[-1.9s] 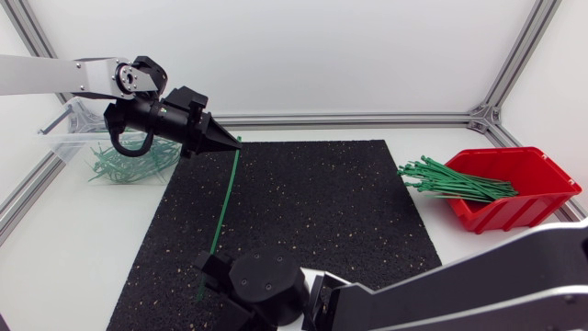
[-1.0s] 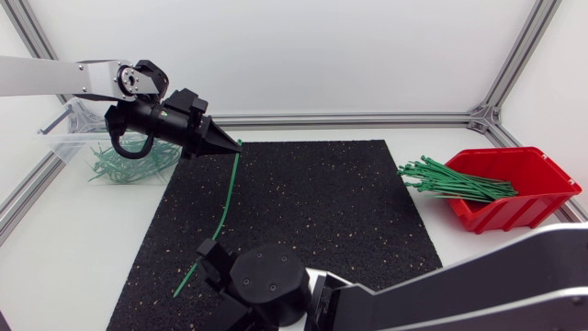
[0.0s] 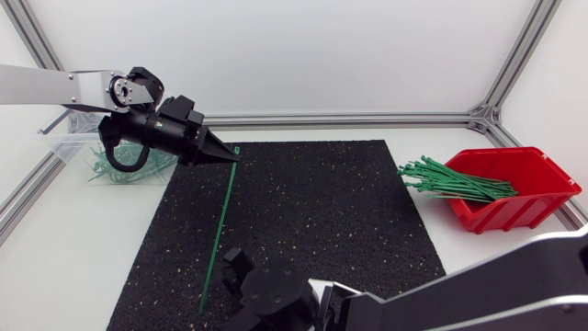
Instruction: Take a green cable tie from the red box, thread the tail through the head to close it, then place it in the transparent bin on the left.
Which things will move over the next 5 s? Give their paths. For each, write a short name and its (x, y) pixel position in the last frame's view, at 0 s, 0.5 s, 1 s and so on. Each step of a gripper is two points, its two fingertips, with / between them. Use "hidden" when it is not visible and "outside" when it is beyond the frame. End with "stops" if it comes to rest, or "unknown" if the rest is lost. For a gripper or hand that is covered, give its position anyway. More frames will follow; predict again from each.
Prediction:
green cable tie: (220, 231) (220, 232) (220, 234) (220, 234) (220, 234) (222, 236) (224, 235) (225, 232) (226, 231) (243, 222) (246, 213)
robot's right gripper: (228, 283)/(218, 268) (225, 291)/(207, 279) (210, 292)/(193, 284) (203, 291)/(191, 286) (207, 290)/(194, 284) (219, 287)/(205, 282) (213, 293)/(199, 288) (202, 295)/(194, 292) (193, 295)/(193, 295) (207, 269)/(207, 269) (237, 266)/(237, 266)

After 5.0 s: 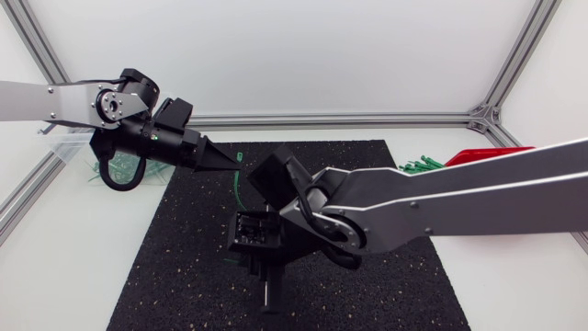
green cable tie: (246, 213) (250, 219) (261, 222) (277, 223) (284, 210) (284, 212) (276, 207) (264, 195) stops
robot's left gripper: (242, 169)/(242, 169) (246, 167)/(246, 167) (262, 163)/(262, 163) (270, 181)/(270, 181) (273, 179)/(273, 179) (281, 179)/(281, 179) (275, 165)/(275, 165) (256, 163)/(256, 164) (255, 154)/(255, 154) (261, 165)/(261, 165) (258, 158)/(258, 158)
robot's right gripper: (237, 266)/(237, 266) (244, 263)/(244, 263) (238, 250)/(238, 250) (260, 218)/(260, 218) (261, 181)/(261, 181) (262, 209)/(262, 209) (248, 186)/(248, 186) (234, 174)/(234, 174) (237, 171)/(237, 171) (237, 166)/(237, 166) (239, 163)/(239, 163)

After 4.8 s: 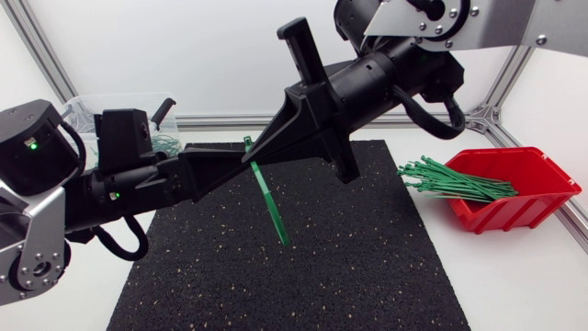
green cable tie: (267, 193) (268, 195) (269, 195) (270, 194) (272, 194) (271, 195) (270, 196) (271, 195) (273, 196) (275, 198) (278, 200)
robot's left gripper: (259, 158)/(259, 158) (260, 159)/(260, 159) (262, 162)/(262, 162) (261, 161)/(261, 161) (260, 161)/(261, 161) (260, 160)/(260, 160) (260, 159)/(260, 159) (263, 161)/(263, 161) (265, 163)/(265, 163) (268, 162)/(268, 162) (271, 166)/(271, 166)
robot's right gripper: (239, 164)/(239, 164) (239, 162)/(239, 162) (240, 161)/(240, 161) (243, 158)/(243, 158) (244, 155)/(244, 155) (240, 162)/(240, 162) (240, 165)/(240, 165) (242, 162)/(242, 162) (243, 158)/(243, 158) (243, 158)/(243, 158) (251, 152)/(251, 152)

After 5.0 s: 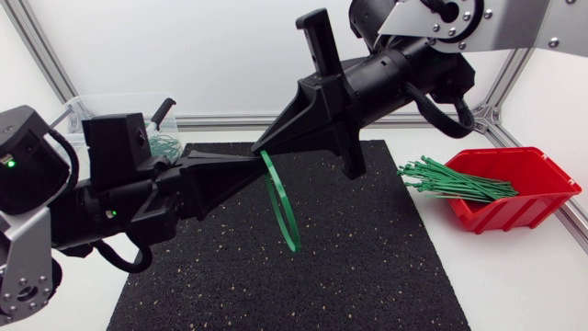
green cable tie: (278, 200) (272, 203) (268, 210) (266, 219) (263, 228) (261, 230) (259, 233) (264, 242) (268, 248) (244, 218) (181, 154)
robot's left gripper: (271, 166)/(271, 166) (269, 173)/(269, 173) (260, 176)/(260, 176) (268, 198)/(268, 198) (264, 202)/(264, 202) (264, 205)/(264, 205) (263, 203)/(263, 203) (265, 212)/(265, 212) (273, 236)/(273, 236) (264, 201)/(264, 201) (220, 170)/(220, 170)
robot's right gripper: (251, 152)/(251, 152) (245, 148)/(253, 163) (247, 126)/(267, 165) (248, 126)/(268, 164) (251, 148)/(261, 169) (252, 167)/(258, 176) (250, 181)/(253, 186) (251, 186)/(251, 186) (253, 193)/(253, 193) (262, 196)/(279, 206) (296, 185)/(332, 181)

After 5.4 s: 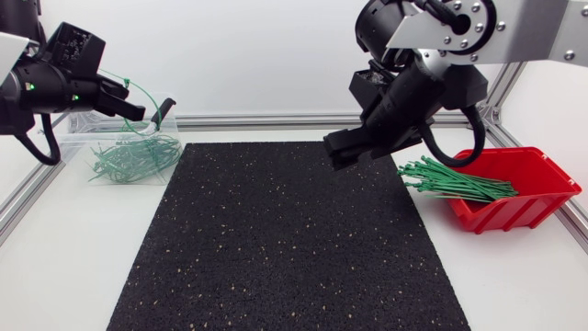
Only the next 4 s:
green cable tie: (131, 103) (133, 127) (134, 149) (131, 154) stops
robot's left gripper: (128, 93)/(128, 93) (88, 61)/(90, 61) (70, 64)/(110, 75) (27, 10)/(88, 24) outside/(67, 36) outside/(57, 74) outside/(65, 128) (49, 187)/(107, 189) (68, 206)/(121, 207)
robot's right gripper: (331, 170)/(372, 158) (355, 167)/(400, 154) (360, 168)/(406, 154) (382, 147)/(431, 135) (442, 133)/(496, 124) (494, 139)/(558, 131) (499, 169)/(566, 164) (480, 185)/(540, 182) (460, 200)/(513, 199)

